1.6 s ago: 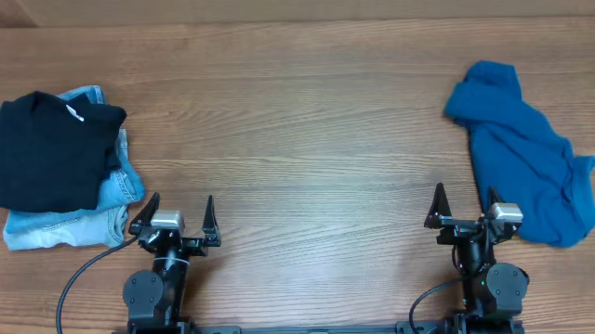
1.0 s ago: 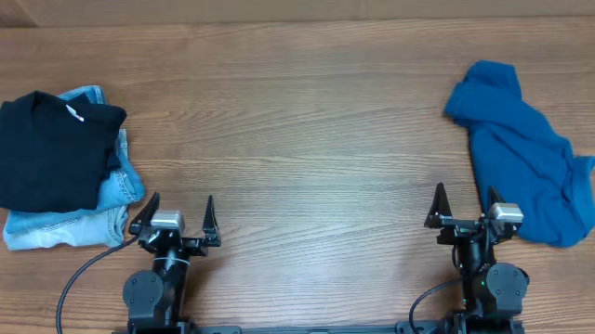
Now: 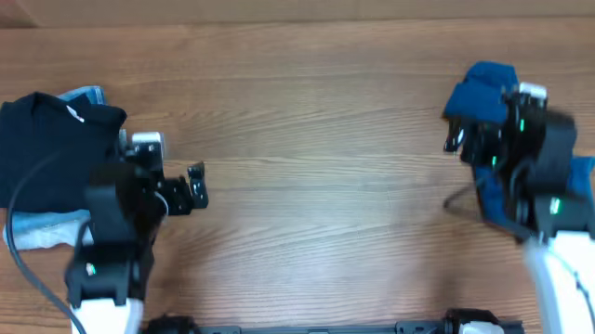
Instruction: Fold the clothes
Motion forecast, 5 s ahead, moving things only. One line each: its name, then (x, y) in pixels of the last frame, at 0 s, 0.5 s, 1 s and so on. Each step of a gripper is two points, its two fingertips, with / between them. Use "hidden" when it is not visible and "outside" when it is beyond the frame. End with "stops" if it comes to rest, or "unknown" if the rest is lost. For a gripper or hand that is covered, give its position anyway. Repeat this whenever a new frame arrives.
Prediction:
blue polo shirt: (522, 160) (522, 160) (515, 158) (477, 150) (438, 142) (425, 135) (425, 132) (416, 143) (414, 150) (411, 148) (397, 141)
robot's left gripper: (149, 170)/(201, 167) (146, 159)/(198, 154) (147, 160)/(199, 155) (146, 159)/(198, 154) (146, 157)/(198, 152) (173, 157)/(219, 152) (177, 158)/(222, 153) (175, 146)/(221, 142) (287, 114)/(301, 120) (351, 150)/(351, 150) (262, 93)/(262, 93)
robot's right gripper: (452, 117)/(503, 125) outside (575, 153)/outside (572, 50)/(572, 50) (377, 103)/(399, 99) (428, 173)/(458, 180) (432, 185)/(432, 185) (390, 242)/(399, 242) (412, 183)/(412, 183) (439, 160)/(439, 160) (439, 162)/(440, 162)

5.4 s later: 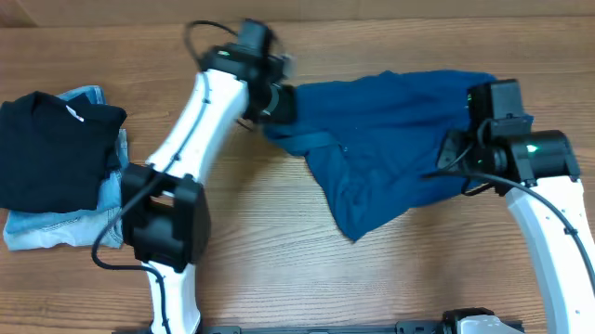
blue polo shirt: (395, 140) (395, 140) (395, 132) (386, 129) (365, 132) (357, 128) (372, 113) (334, 124) (331, 119) (328, 111) (327, 138)
robot's left gripper: (282, 120)/(298, 120) (356, 196)/(374, 201) (352, 206)/(352, 207) (243, 165)/(243, 165) (212, 149)/(212, 149) (214, 145)/(214, 145) (216, 92)/(217, 92) (111, 75)/(112, 75) outside (194, 106)/(194, 106) (218, 170)/(244, 165)
robot's right gripper: (449, 156)/(465, 160) (497, 167)/(521, 181) (494, 167)/(518, 181) (494, 167)/(518, 181) (449, 142)/(468, 152) (431, 138)/(450, 146) (491, 85)/(491, 85) (541, 100)/(541, 100) outside (474, 142)/(475, 142) (459, 174)/(477, 179)

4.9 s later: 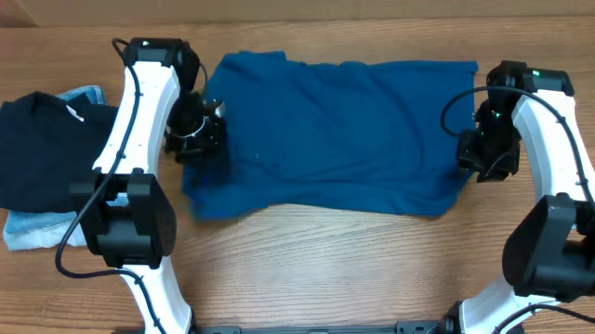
blue polo shirt: (327, 137) (325, 139) (325, 139) (324, 125) (324, 119) stops
robot's left gripper: (209, 172)/(229, 169) (241, 101)/(243, 101) (254, 131)/(256, 131) (256, 85)/(261, 84) (224, 70)/(227, 69) (244, 125)/(244, 125) (200, 172)/(209, 172) (200, 188)/(211, 188) (197, 192)/(211, 190) (205, 163)/(209, 163) (186, 168)/(197, 167)
robot's right gripper: (459, 176)/(477, 181) (441, 137)/(441, 137) (425, 148)/(425, 148) (413, 96)/(420, 98) (434, 97)/(471, 107) (434, 144)/(471, 154) (458, 147)/(494, 164) stops

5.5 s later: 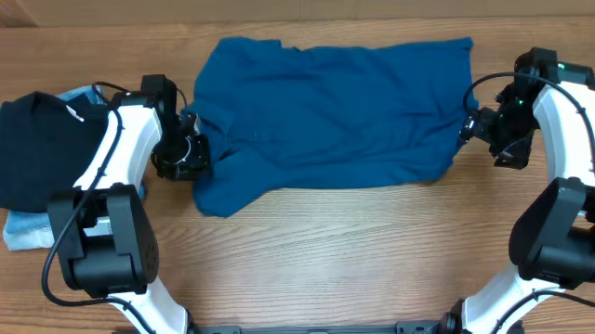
blue polo shirt: (325, 118) (325, 118) (325, 118) (325, 117) (328, 113) (331, 118) (333, 127) (334, 132) (330, 122) (328, 113) (329, 111)
robot's left gripper: (200, 179)/(212, 175) (186, 179)/(203, 175) (210, 183)/(210, 183) (248, 169)/(248, 169) (222, 150)/(222, 150) (234, 176)/(236, 175) (216, 214)/(231, 216) (235, 137)/(246, 138) (247, 144)/(258, 144) (232, 106)/(245, 104) (234, 132)/(248, 130)
robot's right gripper: (458, 147)/(494, 164) (458, 147)/(494, 164) (458, 144)/(494, 161) (437, 144)/(466, 157) (475, 158)/(475, 159) (487, 182)/(491, 184) (487, 174)/(492, 177) (441, 139)/(442, 139) (430, 152)/(430, 152) (415, 110)/(433, 116) (453, 118)/(483, 129)

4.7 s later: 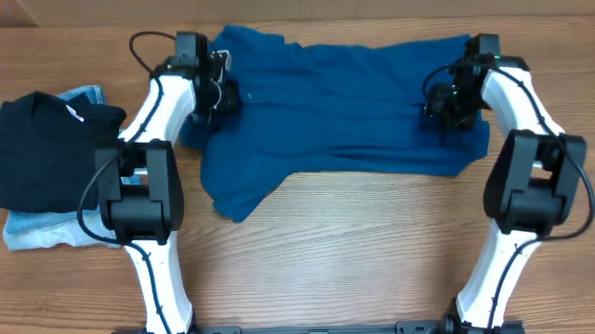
blue polo shirt: (329, 111) (329, 111) (330, 113) (346, 126) (346, 126) (346, 127) (346, 127) (347, 124) (349, 122) (350, 119) (353, 117)
robot's left gripper: (229, 106)/(242, 104) (240, 160)/(255, 158) (241, 173)/(255, 172) (238, 183)/(253, 182) (219, 211)/(240, 210) (244, 219)/(246, 219) (224, 215)/(235, 214) (231, 175)/(231, 175) (221, 170)/(223, 170) (219, 175)/(220, 175) (213, 165)/(213, 165)
robot's right gripper: (424, 114)/(447, 121) (448, 137)/(471, 144) (456, 192)/(456, 192) (483, 215)/(488, 218) (483, 212)/(490, 216) (483, 211)/(489, 215) (482, 211)/(489, 215) (491, 212)/(500, 217) (489, 207)/(499, 216) (503, 202)/(503, 202) (507, 199)/(507, 199)

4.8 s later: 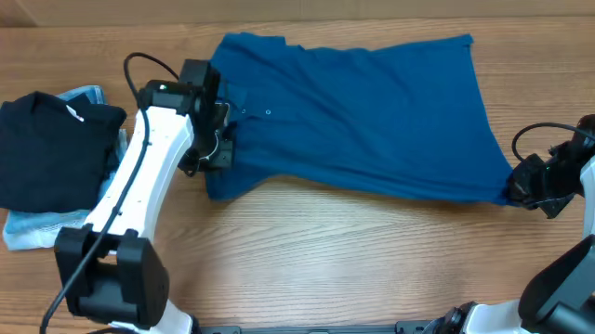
blue polo shirt: (351, 118) (355, 117) (352, 116) (348, 115) (345, 114) (345, 114) (345, 114) (345, 114) (345, 114) (345, 116) (334, 129)
robot's left gripper: (217, 170)/(217, 170) (209, 169)/(210, 169) (211, 141)/(212, 141) (219, 134)/(219, 134) (215, 130)/(215, 130) (195, 125)/(222, 123) (205, 122)/(210, 122) (214, 137)/(233, 136) (206, 159)/(238, 156) (205, 167)/(237, 163) (183, 197)/(203, 191)
robot's right gripper: (507, 197)/(507, 197) (514, 199)/(514, 199) (492, 183)/(493, 183) (484, 153)/(484, 153) (488, 141)/(489, 141) (471, 154)/(486, 164) (485, 149)/(503, 162) (484, 152)/(502, 165) (469, 155)/(485, 165) (458, 176)/(474, 186) (458, 205)/(476, 215)

